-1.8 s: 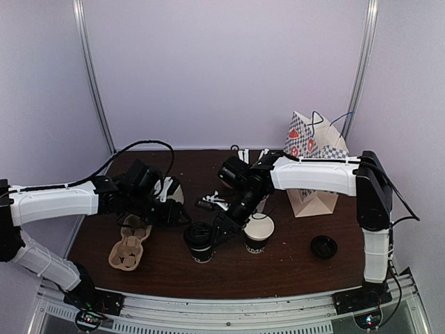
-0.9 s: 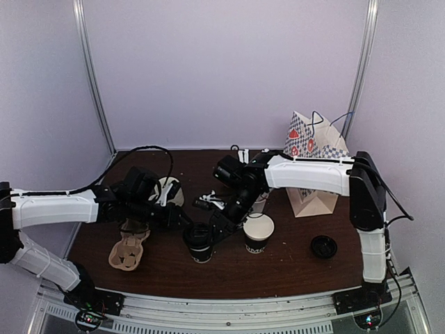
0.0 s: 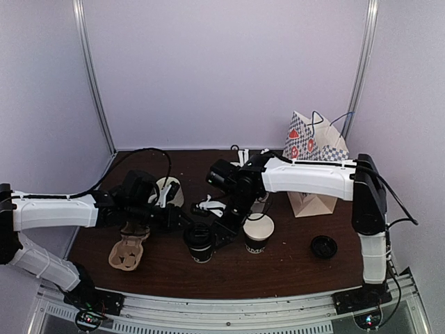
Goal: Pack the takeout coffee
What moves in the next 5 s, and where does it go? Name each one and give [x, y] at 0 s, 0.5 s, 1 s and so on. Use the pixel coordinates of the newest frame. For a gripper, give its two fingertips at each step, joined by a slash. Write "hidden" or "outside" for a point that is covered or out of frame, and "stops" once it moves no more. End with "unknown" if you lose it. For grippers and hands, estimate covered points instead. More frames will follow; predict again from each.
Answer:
robot's left gripper: [187, 227]/[193, 226] [187, 227]/[193, 226] [188, 227]/[194, 225] [189, 226]/[195, 224] [190, 225]/[196, 224] [188, 227]/[194, 225] [188, 227]/[195, 226] [181, 228]/[189, 228] [164, 208]/[179, 210] [143, 212]/[162, 214] [141, 216]/[160, 218]
robot's right gripper: [216, 247]/[222, 239] [222, 239]/[223, 235] [217, 246]/[215, 241] [210, 242]/[209, 238] [208, 240]/[207, 239] [203, 244]/[203, 244] [203, 246]/[203, 246] [205, 250]/[205, 248] [201, 244]/[199, 221] [197, 248]/[198, 224] [193, 236]/[195, 218]

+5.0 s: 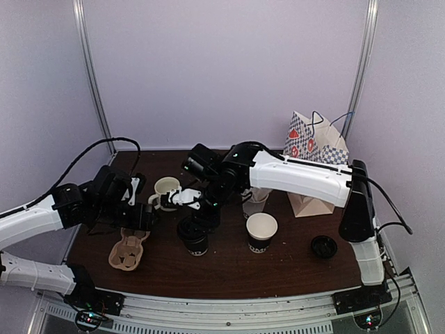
black coffee cup with lid: [193, 237] [202, 209] stops
black paper cup with white interior: [261, 232] [261, 232] [261, 232] [261, 232] [261, 232] [261, 232] [248, 250] [242, 263] stops
robot's left gripper: [141, 216]/[160, 218] [141, 218]/[159, 220] [141, 219]/[160, 221] [148, 218]/[166, 221] [156, 213]/[173, 216] [156, 213]/[173, 216] [154, 215]/[172, 218] [153, 213]/[170, 216] [154, 207]/[171, 212] [158, 182]/[175, 190] [157, 186]/[174, 193]
robot's right gripper: [193, 233]/[196, 216] [199, 205]/[206, 191] [196, 207]/[207, 187] [222, 197]/[225, 176] [264, 241]/[263, 227] [262, 239]/[262, 235] [252, 253]/[252, 253] [247, 273]/[241, 259] [269, 257]/[259, 232] [319, 253]/[317, 237] [325, 259]/[324, 245]

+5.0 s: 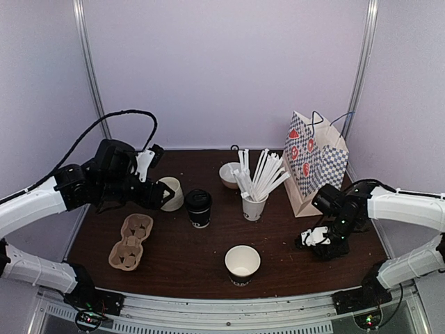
black plastic lid: [323, 246] [323, 248] [322, 237] [306, 204] [290, 180] [281, 161] [283, 156] [283, 155] [284, 158] [278, 174] [246, 221]
robot's left gripper: [157, 186]/[173, 194] [153, 186]/[170, 193] [158, 184]/[174, 193] [213, 160]/[229, 189] [242, 139]/[261, 178] [263, 144]/[279, 185] [269, 143]/[288, 181] [268, 139]/[289, 174] [272, 143]/[290, 174] [270, 156]/[285, 186] [244, 204]/[247, 232]
robot's right gripper: [325, 259]/[324, 245] [324, 260]/[323, 251] [320, 249]/[320, 246] [303, 212]/[302, 209] [293, 179]/[290, 177] [291, 172]/[289, 170] [292, 166]/[289, 165] [291, 166]/[288, 164] [291, 168]/[288, 165] [297, 168]/[290, 162] [314, 181]/[313, 177]

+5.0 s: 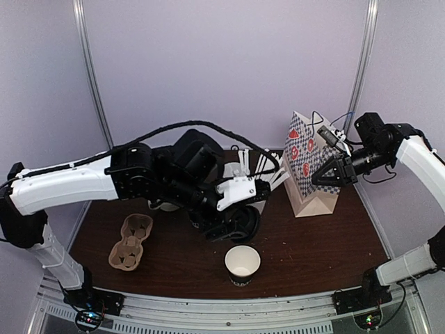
black plastic lid: [244, 224] [243, 238] [242, 252] [242, 258] stops
robot's left gripper: [244, 208]/[246, 236] [240, 241]/[238, 266] [246, 242]/[243, 266] [246, 241]/[243, 269] [248, 231]/[246, 267] [212, 225]/[230, 245] [221, 234]/[239, 240] [223, 246]/[240, 252] [225, 248]/[240, 254] stops
robot's right gripper: [313, 182]/[313, 178] [311, 185]/[312, 182] [311, 187]/[312, 183] [311, 188]/[312, 184] [311, 188]/[312, 184] [289, 232]/[290, 227] [270, 248]/[272, 247] [263, 261]/[264, 261] [260, 264]/[260, 264] stops

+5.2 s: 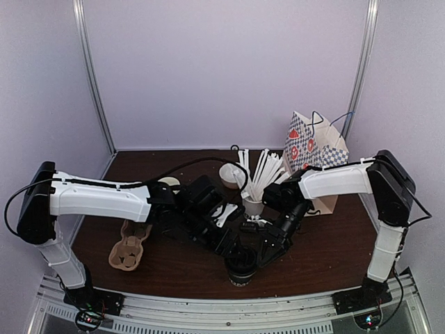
black paper cup with white interior: [241, 266] [240, 266] [238, 266] [234, 264] [234, 264] [234, 264] [233, 264] [231, 263] stops
black plastic lid: [241, 260] [241, 261] [238, 259] [234, 257] [234, 257] [234, 257] [233, 257] [231, 255] stops
robot's left gripper: [228, 250]/[242, 256] [229, 251]/[243, 258] [223, 247]/[239, 255] [215, 243]/[234, 253] [219, 237]/[237, 248] [221, 242]/[237, 252] [218, 241]/[236, 251] [216, 243]/[233, 252] stops
robot's right gripper: [259, 267]/[260, 268] [260, 271]/[262, 271] [257, 263]/[258, 263] [254, 256]/[258, 253] [255, 255]/[258, 251] [257, 260]/[260, 257] [251, 264]/[253, 263] [247, 261]/[249, 261] stops

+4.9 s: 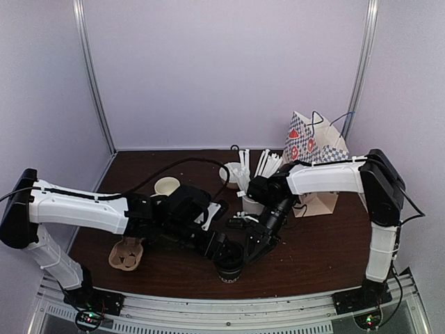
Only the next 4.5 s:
robot's left gripper: [215, 245]/[232, 253] [214, 245]/[231, 253] [211, 245]/[229, 252] [204, 239]/[223, 249] [192, 237]/[208, 243] [190, 241]/[205, 243] [196, 242]/[210, 244] stops
robot's right gripper: [246, 261]/[250, 262] [247, 260]/[252, 259] [245, 254]/[249, 251] [235, 235]/[238, 229] [248, 243]/[251, 239] [244, 248]/[247, 245] [242, 259]/[245, 256] [239, 263]/[243, 261] [236, 262]/[243, 261] [245, 270]/[253, 267]

